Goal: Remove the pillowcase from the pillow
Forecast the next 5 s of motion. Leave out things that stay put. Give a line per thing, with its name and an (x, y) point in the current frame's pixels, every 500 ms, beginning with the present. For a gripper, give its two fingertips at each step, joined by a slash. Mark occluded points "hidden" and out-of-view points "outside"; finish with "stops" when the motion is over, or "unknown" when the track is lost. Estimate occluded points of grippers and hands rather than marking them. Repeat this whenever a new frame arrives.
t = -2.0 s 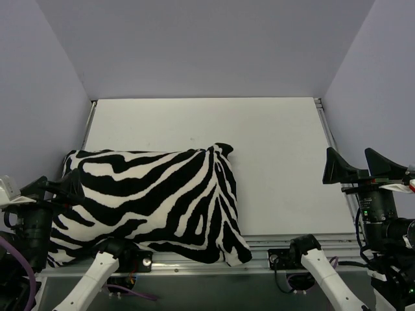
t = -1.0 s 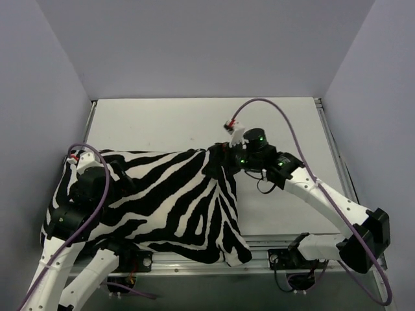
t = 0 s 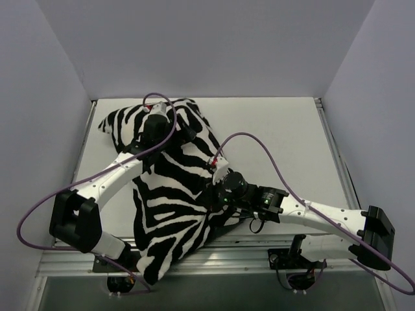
zebra and grey pillowcase: (174, 181) (182, 179) (182, 179) (183, 177) (190, 179) (200, 182) (200, 187) (185, 193) (184, 191) (178, 171) (172, 156)
robot's left gripper: (179, 142)/(195, 134) (135, 155)/(154, 145) (143, 176)/(162, 166) (150, 182)/(166, 171) (176, 170)/(192, 160) (175, 175)/(190, 165) (137, 199)/(152, 187) (144, 195)/(162, 184) (155, 194)/(172, 183) (151, 173)/(165, 160) (174, 157)/(194, 165)
robot's right gripper: (196, 201)/(198, 200) (200, 168)/(221, 159) (204, 142)/(223, 142) (201, 150)/(202, 150) (213, 121)/(215, 120) (187, 146)/(188, 146) (143, 159)/(157, 150) (202, 159)/(223, 151) (207, 197)/(225, 190) (201, 150)/(215, 147) (215, 129)/(238, 127)

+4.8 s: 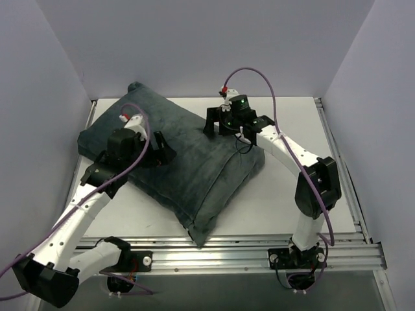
zebra and grey pillowcase: (174, 155) (170, 157) (169, 157) (168, 157) (166, 156) (167, 157) (166, 157) (166, 157) (173, 158) (167, 158) (166, 158)
robot's left gripper: (157, 156)/(176, 154) (195, 162)/(213, 178) (201, 159)/(220, 175) (195, 151)/(213, 163) (197, 156)/(199, 157) (186, 155)/(186, 155) (186, 158)/(186, 158) (186, 159)/(186, 159) (187, 162)/(188, 162) (201, 151)/(208, 155) (226, 158)/(229, 160)
robot's right gripper: (204, 132)/(223, 129) (237, 141)/(260, 142) (243, 164)/(265, 169) (228, 165)/(247, 170) (225, 168)/(228, 169) (251, 181)/(252, 181) (235, 149)/(253, 156) (237, 155)/(251, 160) (246, 168)/(252, 171) (234, 159)/(234, 159) (232, 160)/(233, 160)

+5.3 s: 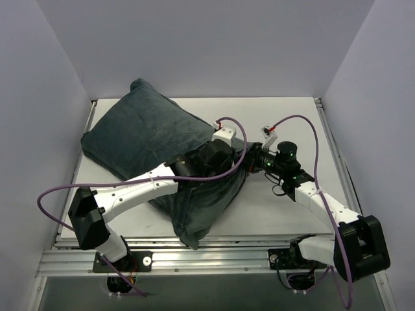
zebra and grey pillowcase: (165, 158) (165, 158) (165, 158) (165, 158) (167, 160) (169, 161) (166, 161) (162, 160) (162, 156) (164, 162) (164, 169)
white pillow: hidden hidden (167, 157) (167, 157) (169, 159) (171, 160) (170, 160) (167, 158) (166, 154) (168, 160) (168, 167)
robot's left gripper: (219, 163)/(230, 167) (213, 160)/(235, 163) (208, 155)/(229, 157) (218, 156)/(227, 158) (218, 158)/(218, 158) (201, 166)/(201, 166) (197, 165)/(197, 165) (223, 145)/(223, 145) (227, 136)/(227, 136) (223, 135)/(223, 135) (200, 125)/(200, 125)
robot's right gripper: (232, 161)/(233, 161) (233, 162)/(234, 162) (234, 163)/(235, 163) (234, 165)/(235, 164) (242, 162)/(243, 162) (251, 158)/(253, 158) (246, 160)/(248, 161) (246, 155)/(264, 160) (222, 170)/(240, 175) (232, 174)/(234, 175) (254, 176)/(256, 177)

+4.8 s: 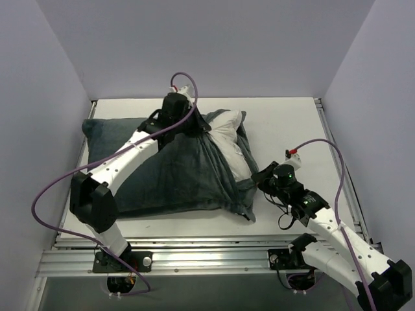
zebra and grey pillowcase: (165, 167) (161, 172) (158, 174) (157, 176) (157, 176) (156, 176) (156, 175) (155, 171) (153, 170) (153, 170) (155, 174)
white pillow: (170, 165) (166, 170) (163, 172) (163, 174) (163, 174) (163, 174) (163, 172) (162, 168) (160, 166) (161, 166) (165, 172)
robot's left gripper: (209, 127)/(209, 127) (194, 125)/(194, 125) (185, 125)/(185, 125) (206, 133)/(223, 140) (233, 151)/(244, 171) (237, 163)/(241, 173) (237, 166)/(237, 166) (227, 148)/(227, 148) (215, 121)/(215, 121) (225, 128)/(225, 128) (214, 151)/(232, 156)
robot's right gripper: (253, 176)/(254, 177) (256, 179)/(257, 179) (250, 179)/(250, 179) (249, 178)/(250, 178) (249, 178)/(250, 179) (249, 179)/(250, 179) (250, 179)/(251, 179) (245, 175)/(246, 175) (243, 177)/(244, 178) (243, 181)/(247, 182) (248, 163)/(266, 166)

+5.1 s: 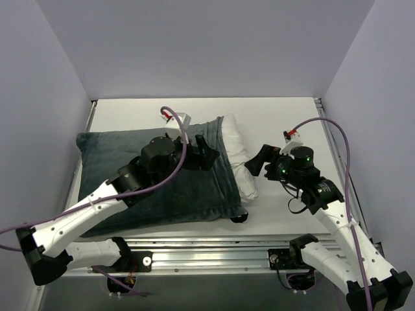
zebra and grey pillowcase: (156, 176) (159, 172) (176, 154) (181, 144) (178, 141) (177, 139) (176, 134) (181, 132) (185, 130) (202, 130) (225, 132)
white pillow: (167, 174) (170, 171) (184, 157) (189, 149) (185, 146) (185, 145) (187, 144) (193, 149) (193, 152) (200, 152) (212, 149)
robot's left gripper: (200, 149)/(219, 152) (153, 174)/(173, 168) (167, 147)/(186, 142) (169, 150)/(188, 150) (179, 208)/(197, 213) (184, 206)/(197, 210) (170, 185)/(170, 185) (161, 184)/(161, 184) (149, 190)/(157, 186) (152, 184)/(167, 178) (150, 146)/(168, 138)
robot's right gripper: (245, 164)/(264, 166) (226, 173)/(242, 173) (213, 189)/(215, 188) (208, 189)/(210, 188) (209, 177)/(211, 177) (209, 177)/(211, 177) (215, 177)/(217, 176) (238, 187)/(239, 186) (225, 166)/(245, 161) (202, 195)/(218, 187) (192, 200)/(207, 192)

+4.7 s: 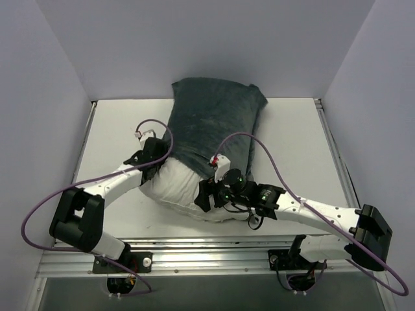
zebra and grey pillowcase: (215, 131) (231, 132) (241, 133) (241, 133) (241, 133) (241, 133) (241, 130) (240, 134) (239, 138) (240, 138) (243, 138)
white pillow: (206, 152) (216, 147) (223, 144) (223, 144) (223, 144) (222, 144) (209, 151) (210, 157) (211, 162) stops
robot's left gripper: (158, 168)/(173, 163) (133, 143)/(152, 132) (166, 190)/(182, 184) (187, 195)/(202, 189) (190, 194)/(202, 189) (195, 189)/(195, 189) (169, 181)/(169, 181) (152, 200)/(166, 193) (153, 161)/(173, 153) (157, 169)/(174, 159) (172, 166)/(172, 166)
robot's right gripper: (195, 201)/(210, 193) (186, 187)/(202, 179) (187, 172)/(208, 163) (215, 169)/(240, 163) (208, 191)/(230, 183) (208, 189)/(225, 184) (249, 159)/(251, 159) (253, 163)/(264, 165) (240, 151)/(260, 149) (198, 139)/(221, 129) (172, 148)/(188, 135)

